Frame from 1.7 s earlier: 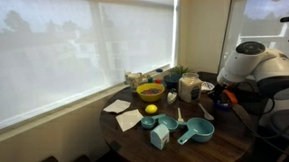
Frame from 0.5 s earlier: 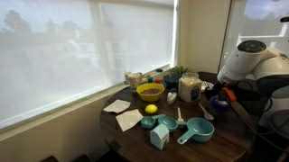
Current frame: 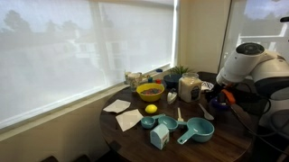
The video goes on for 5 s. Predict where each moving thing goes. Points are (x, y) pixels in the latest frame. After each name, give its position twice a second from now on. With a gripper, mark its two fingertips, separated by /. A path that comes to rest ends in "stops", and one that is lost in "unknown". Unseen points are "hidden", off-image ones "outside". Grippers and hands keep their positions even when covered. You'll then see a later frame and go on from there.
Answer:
blue plastic lid: (220, 104) (219, 104) (218, 102) (217, 99) (213, 91) (212, 91) (211, 89) (210, 87) (209, 85) (208, 82) (207, 78)
gripper: (217, 101)/(208, 101) (213, 102)/(209, 102) (211, 101)/(210, 101) (209, 95)/(208, 95) (205, 88)/(204, 88) (204, 88)/(204, 88) (202, 87)/(202, 86) (201, 83)/(200, 83) (200, 83)/(199, 83) (198, 76)/(197, 76) (199, 75)/(199, 75)

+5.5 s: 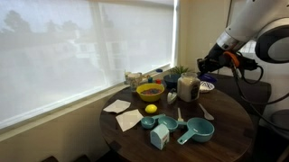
blue plastic lid: (207, 78) (203, 73) (199, 70) (194, 67) stops
gripper: (199, 75)/(199, 75) (196, 71)/(196, 71) (193, 68)/(192, 68) (190, 65)/(189, 65) (187, 63)/(187, 63) (188, 63)/(188, 63) (188, 63)/(188, 63) (189, 60)/(189, 59) (192, 58)/(192, 57) (192, 58)/(192, 57) (191, 60)/(191, 60)

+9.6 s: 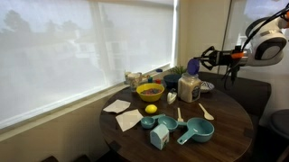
blue plastic lid: (193, 67) (193, 68) (194, 68) (196, 67) (198, 65) (200, 62) (199, 62) (197, 67) (197, 67) stops
gripper: (194, 60)/(194, 60) (193, 62)/(193, 61) (195, 60)/(195, 59) (197, 61)/(197, 61) (198, 57)/(198, 56) (202, 55)/(203, 54) (201, 57)/(201, 56) (198, 63)/(198, 62) (198, 62)/(198, 62) (198, 59)/(198, 58) (197, 63)/(198, 62)

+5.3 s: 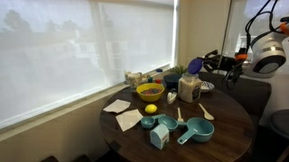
blue plastic lid: (195, 66) (191, 61) (192, 63) (198, 69) (203, 74) (209, 79) (220, 87) (230, 96) (228, 101) (225, 105) (223, 107)
gripper: (196, 61)/(196, 60) (190, 55)/(190, 54) (189, 57)/(189, 56) (193, 64)/(192, 64) (198, 69)/(198, 69) (201, 73)/(200, 72) (216, 87)/(216, 87) (229, 97)/(228, 97) (225, 102)/(224, 102) (221, 105)/(220, 106) (221, 102)/(218, 105)

